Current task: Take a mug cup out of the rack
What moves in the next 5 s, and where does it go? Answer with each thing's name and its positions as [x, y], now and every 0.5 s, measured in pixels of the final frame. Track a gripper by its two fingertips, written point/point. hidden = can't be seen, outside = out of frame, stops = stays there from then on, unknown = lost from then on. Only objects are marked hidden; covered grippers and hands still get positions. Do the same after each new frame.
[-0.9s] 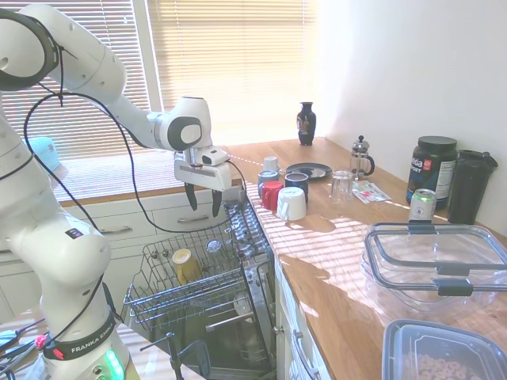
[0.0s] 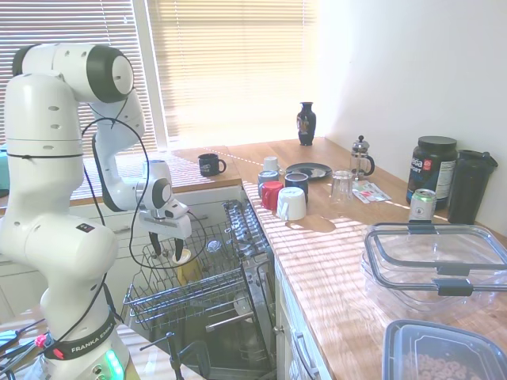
yellow mug: [186, 267] [186, 267] [186, 267] [186, 267] [186, 267] [187, 266] [189, 263] [190, 258] [196, 231] [217, 206] [241, 199]
gripper: [178, 259]/[161, 255] [186, 264]/[168, 261] [186, 273]/[168, 270] [192, 281]/[175, 279] [195, 278]/[178, 276] [191, 277]/[180, 276] [189, 275]/[184, 275] [188, 272]/[186, 272] [193, 239]/[191, 239] [210, 213]/[209, 213] [241, 204]/[239, 204]

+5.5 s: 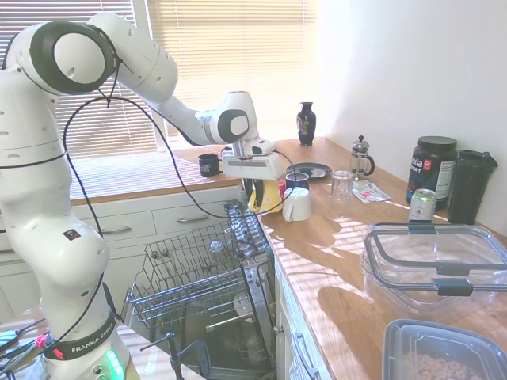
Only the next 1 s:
yellow mug: [265, 196] [273, 197] [280, 198]
white mug: [297, 204] [303, 204] [310, 204]
gripper: [258, 204]/[257, 204] [272, 206]/[271, 206] [274, 208]/[272, 208]

